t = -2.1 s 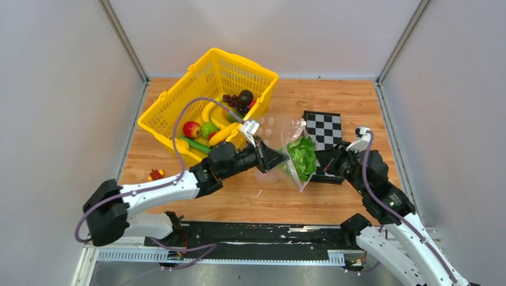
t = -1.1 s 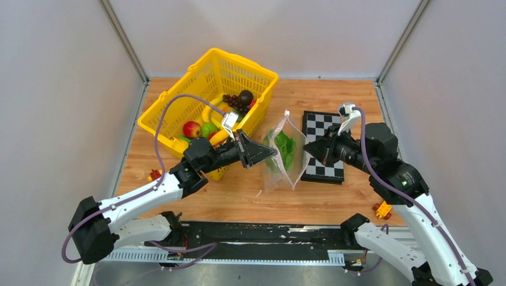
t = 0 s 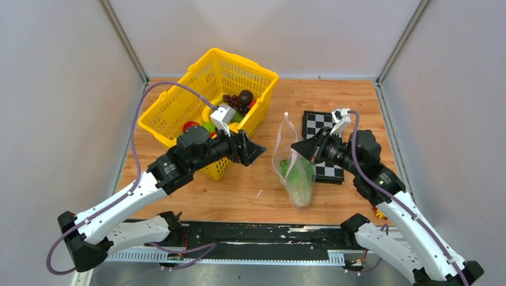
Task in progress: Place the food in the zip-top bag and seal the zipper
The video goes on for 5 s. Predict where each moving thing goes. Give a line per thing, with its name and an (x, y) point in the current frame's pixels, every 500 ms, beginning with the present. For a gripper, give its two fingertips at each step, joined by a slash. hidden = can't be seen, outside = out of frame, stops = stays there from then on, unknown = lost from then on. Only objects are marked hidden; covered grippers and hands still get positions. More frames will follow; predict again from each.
clear zip-top bag: (295, 164) (283, 153) (281, 151) (286, 152) (288, 154) (287, 155) (286, 156) (284, 156) (281, 157) stops
green lettuce: (298, 180) (286, 167) (281, 162) (287, 162) (290, 164) (289, 165) (288, 165) stops
red apple: (215, 137) hidden hidden hidden (215, 137) hidden hidden hidden (218, 122) (249, 144) (266, 153)
robot's left gripper: (249, 139)/(265, 147) (244, 129)/(263, 139) (227, 126)/(249, 135) (203, 111)/(228, 117) (210, 133)/(230, 136) (213, 144)/(231, 146) (216, 147)/(231, 149) (210, 137)/(225, 139) (210, 117)/(224, 122) (244, 134)/(251, 146) (262, 146)/(270, 157)
robot's right gripper: (293, 144)/(293, 144) (285, 133)/(285, 133) (290, 131)/(290, 131) (290, 134)/(291, 134) (289, 138)/(289, 138) (289, 138)/(290, 138) (288, 139)/(289, 139) (288, 138)/(289, 138) (277, 140)/(278, 140) (271, 138)/(272, 138) (276, 137)/(276, 137)

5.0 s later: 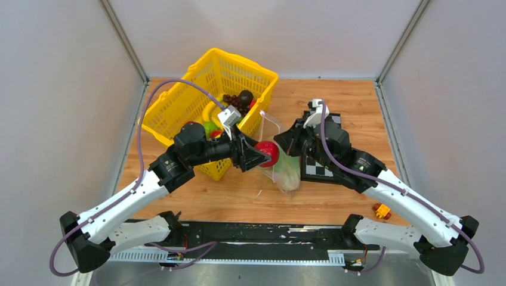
clear zip-top bag: (279, 156) (277, 157) (274, 159) stops
green lettuce: (286, 168) (286, 170) (284, 173) (275, 179) stops
red apple: (266, 153) (259, 151) (256, 146) (261, 150) (270, 172) (271, 176) stops
yellow banana: hidden hidden hidden hidden hidden (224, 136) (224, 136) (224, 136) (220, 137) (214, 138) (209, 130)
robot's left gripper: (262, 146)/(270, 157) (252, 144)/(264, 154) (249, 140)/(263, 148) (251, 140)/(267, 150) (240, 134)/(258, 146) (213, 132)/(237, 139) (195, 118)/(218, 120) (207, 125)/(226, 126) (214, 132)/(229, 133) (216, 139)/(223, 140) (212, 124)/(220, 124)

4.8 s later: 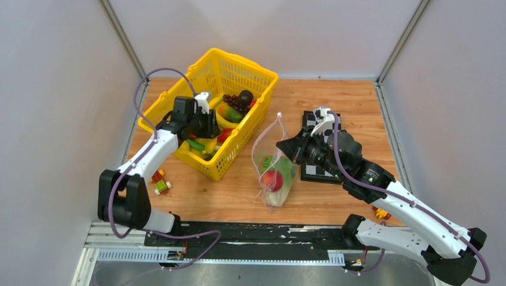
yellow banana: (210, 136) (211, 123) (227, 125) (252, 130) (263, 133) (269, 149) (271, 155) stops
robot's left gripper: (213, 132)/(221, 133) (209, 110)/(216, 111) (232, 107)/(236, 112) (262, 113)/(266, 119) (269, 118)/(276, 122) (269, 122)/(281, 129) (256, 116)/(275, 126) (215, 107)/(240, 114) (187, 117)/(210, 114) (174, 129)/(195, 123) (167, 135)/(186, 125)

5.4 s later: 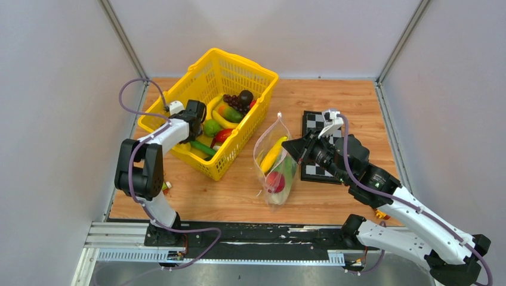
yellow lemon: (183, 145) (184, 139) (190, 130) (213, 114) (253, 121) (268, 140) (270, 160) (281, 164) (286, 165) stops
robot's left gripper: (172, 144)/(188, 135) (175, 142)/(180, 139) (174, 127)/(181, 123) (204, 103)/(210, 102) (249, 109)/(253, 113) (267, 127)/(272, 132) (263, 125)/(274, 139) (250, 115)/(268, 130) (199, 103)/(223, 103) (188, 124)/(209, 117) (184, 129)/(203, 121)

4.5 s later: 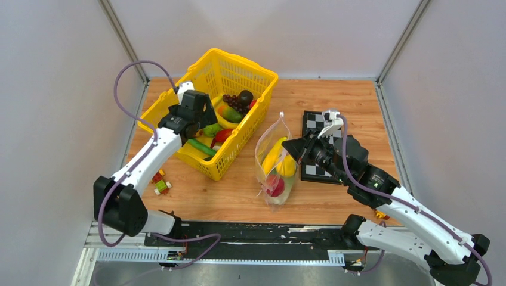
red apple: hidden hidden hidden hidden (199, 120) (225, 118) (252, 127) (268, 137) (268, 162) (272, 165) (272, 165)
robot's left gripper: (188, 124)/(210, 117) (184, 129)/(203, 120) (186, 132)/(200, 122) (185, 131)/(197, 121) (193, 117)/(206, 108) (214, 111)/(225, 108) (260, 118)/(268, 127) (272, 130)/(281, 143) (268, 125)/(280, 143) (249, 113)/(267, 129) (213, 107)/(237, 111)

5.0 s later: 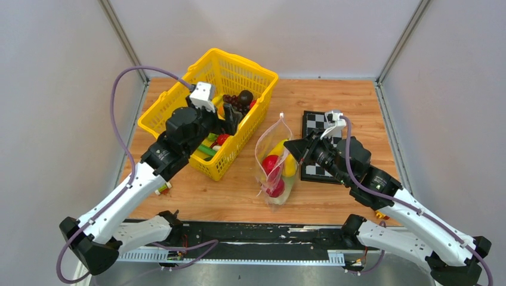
round green fruit: (212, 132) (212, 132) (212, 132) (210, 130) (207, 124) (217, 117) (243, 117) (261, 131) (272, 146) (280, 150) (286, 148)
robot's left gripper: (216, 107)/(239, 113) (199, 119)/(221, 116) (199, 130)/(218, 126) (204, 133)/(216, 130) (200, 124)/(213, 121) (204, 112)/(216, 111) (241, 115)/(249, 121) (268, 131)/(273, 144) (267, 135)/(275, 149) (265, 131)/(276, 148) (237, 112)/(257, 127)

